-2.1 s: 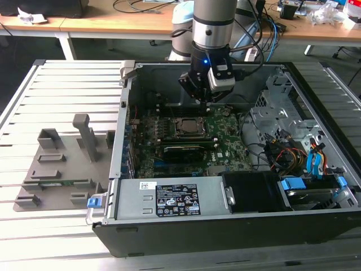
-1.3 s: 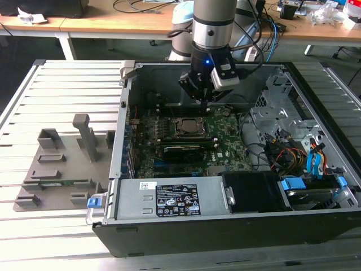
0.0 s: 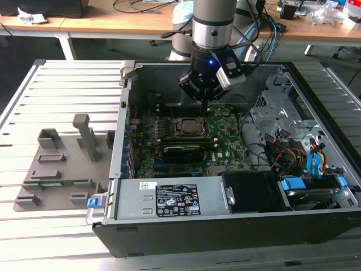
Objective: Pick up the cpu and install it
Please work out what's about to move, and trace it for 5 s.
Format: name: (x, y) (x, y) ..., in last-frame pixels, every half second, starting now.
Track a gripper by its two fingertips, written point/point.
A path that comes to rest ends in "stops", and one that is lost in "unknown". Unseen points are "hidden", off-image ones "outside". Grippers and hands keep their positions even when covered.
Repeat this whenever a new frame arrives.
gripper: (203, 114)/(203, 114) (203, 114)/(203, 114) (203, 114)/(203, 114) (199, 114)/(199, 114) (199, 114)/(199, 114) (195, 114)/(195, 114) (190, 114)/(190, 114) (184, 114)/(184, 114) (181, 114)/(181, 114) (179, 114)/(179, 114) (176, 112)/(176, 112)

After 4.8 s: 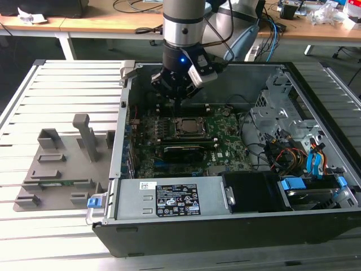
metal CPU socket lever: (172, 112) (172, 112) (172, 112) (172, 112) (172, 112) (174, 111) (177, 112) (181, 112) (184, 112) stops
gripper: (177, 113)/(177, 113) (173, 113)/(173, 113) (166, 113)/(166, 113) (164, 111)/(163, 111) (162, 107)/(162, 107) (167, 107)/(167, 107) (173, 106)/(173, 107) (179, 106)/(179, 106) (186, 106)/(185, 106) (191, 106)/(191, 106) (198, 106)/(197, 106)

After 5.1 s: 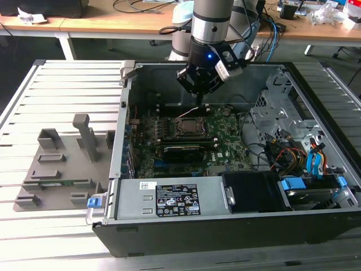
gripper: (198, 106)/(197, 106) (197, 106)/(197, 106) (188, 106)/(188, 106) (179, 109)/(178, 110) (178, 112)/(178, 112) (181, 113)/(181, 113) (183, 113)/(182, 113) (184, 114)/(184, 114) (186, 115)/(186, 115) (188, 116)/(187, 116) (190, 117)/(190, 117)

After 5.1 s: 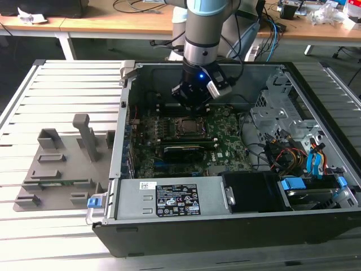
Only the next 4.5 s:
gripper: (191, 117)/(191, 117) (194, 117)/(194, 117) (194, 118)/(194, 118) (196, 119)/(196, 119) (196, 118)/(196, 118) (196, 117)/(196, 117) (197, 119)/(197, 119) (198, 124)/(197, 124) (199, 129)/(198, 129) (200, 124)/(199, 124)

